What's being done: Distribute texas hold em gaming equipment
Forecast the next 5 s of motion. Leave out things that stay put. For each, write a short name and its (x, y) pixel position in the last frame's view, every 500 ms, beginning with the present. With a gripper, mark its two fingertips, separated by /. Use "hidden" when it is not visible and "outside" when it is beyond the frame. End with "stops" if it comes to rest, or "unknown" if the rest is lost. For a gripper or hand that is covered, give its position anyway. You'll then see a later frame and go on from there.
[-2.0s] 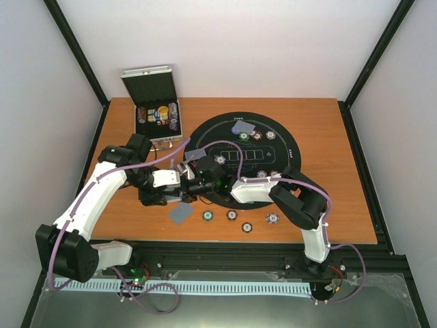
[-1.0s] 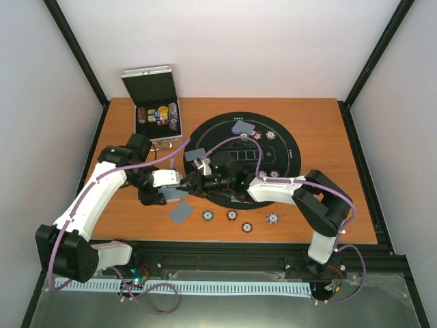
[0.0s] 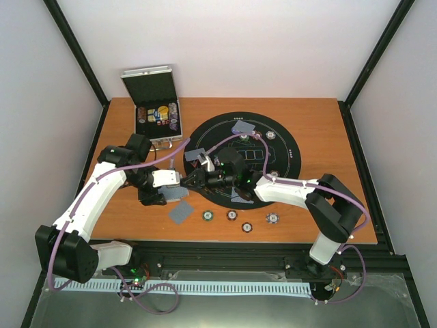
blue-backed playing card: (178, 191) (187, 171) (196, 151) stops
blue-backed playing card: (169, 193) (169, 193) (169, 193) (169, 193) (169, 193) (169, 193) (169, 192) (169, 192) (172, 191) (176, 191) (178, 189)
robot's right gripper: (180, 184)/(182, 186) (192, 177)/(192, 178) (202, 146)/(202, 147) (202, 151)/(205, 153) (201, 151)/(213, 156) (181, 190)/(193, 195) (161, 191)/(173, 197) (162, 191)/(173, 197) (171, 189)/(180, 194) (175, 186)/(184, 191) (180, 186)/(182, 187)

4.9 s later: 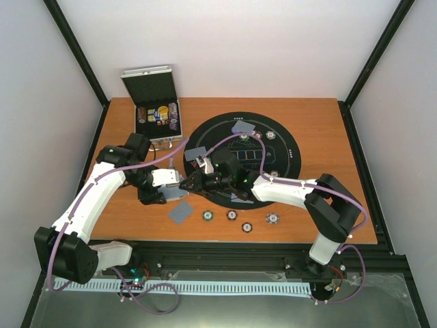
blue-backed playing card: (178, 190) (184, 181) (220, 142) (229, 136) (238, 130) (242, 128) stops
robot's right gripper: (180, 186)/(183, 188) (189, 179)/(189, 179) (227, 138)/(228, 139) (247, 120)/(248, 120) (250, 120)/(259, 127) (213, 162)/(226, 168) (172, 194)/(185, 197) (160, 195)/(172, 200) (169, 193)/(178, 198) (172, 190)/(180, 195) (177, 192)/(180, 193)

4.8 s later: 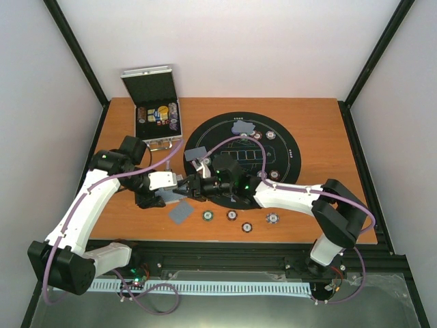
blue-backed playing card: (175, 193) (181, 188) (215, 183) (235, 188) (241, 195) (240, 196) (240, 196) hidden hidden hidden (240, 196)
robot's right gripper: (174, 190)/(180, 193) (182, 189)/(182, 189) (218, 182)/(218, 183) (248, 194)/(249, 194) (245, 196)/(246, 196) (245, 183)/(255, 190) (205, 186)/(218, 190) (168, 193)/(179, 198) (165, 194)/(175, 201) (172, 192)/(180, 199) (176, 189)/(181, 193)

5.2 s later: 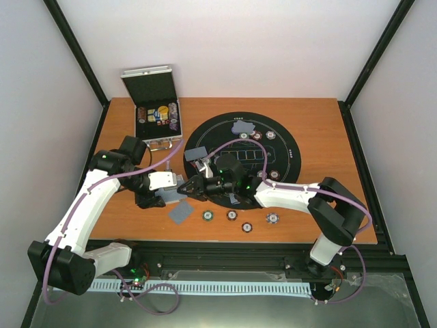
red court card with blue back: (176, 193) hidden hidden hidden hidden hidden hidden (231, 156) stops
robot's right gripper: (178, 190)/(181, 192) (192, 181)/(192, 181) (226, 148)/(227, 148) (238, 143)/(239, 142) (231, 151)/(231, 150) (229, 169)/(236, 152) (235, 137)/(258, 124) (238, 155)/(250, 156) (228, 170)/(236, 171) (232, 165)/(236, 165) (234, 161)/(238, 162)

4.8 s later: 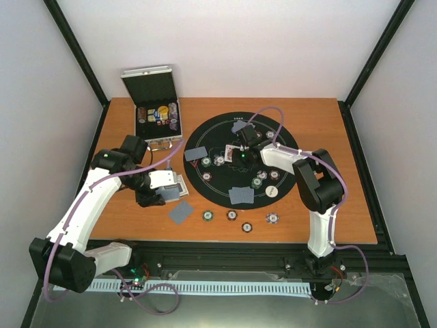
red number card with blue back: (168, 193) (168, 193) (168, 193) (168, 193) (168, 193) (168, 193) (168, 193) (168, 193) (172, 193) (175, 192) (181, 189)
robot's right gripper: (235, 161)/(239, 162) (226, 168)/(227, 168) (224, 164)/(224, 164) (216, 163)/(216, 163) (212, 147)/(235, 150) (203, 176)/(219, 179) (177, 191)/(186, 194) (163, 191)/(171, 195) (171, 191)/(177, 195) (176, 190)/(178, 191) (179, 189)/(183, 191)

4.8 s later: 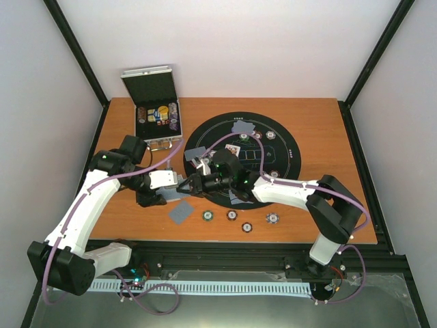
red number card with blue back: (178, 191) (190, 183) (206, 170) (234, 139) hidden hidden hidden hidden hidden (238, 154) hidden
robot's right gripper: (178, 190)/(180, 190) (182, 189)/(184, 190) (212, 166)/(212, 166) (244, 145)/(245, 145) (237, 153)/(239, 151) (234, 162)/(245, 150) (239, 167)/(252, 157) (238, 172)/(251, 164) (243, 164)/(255, 158) (226, 150)/(245, 148) (190, 177)/(206, 182)

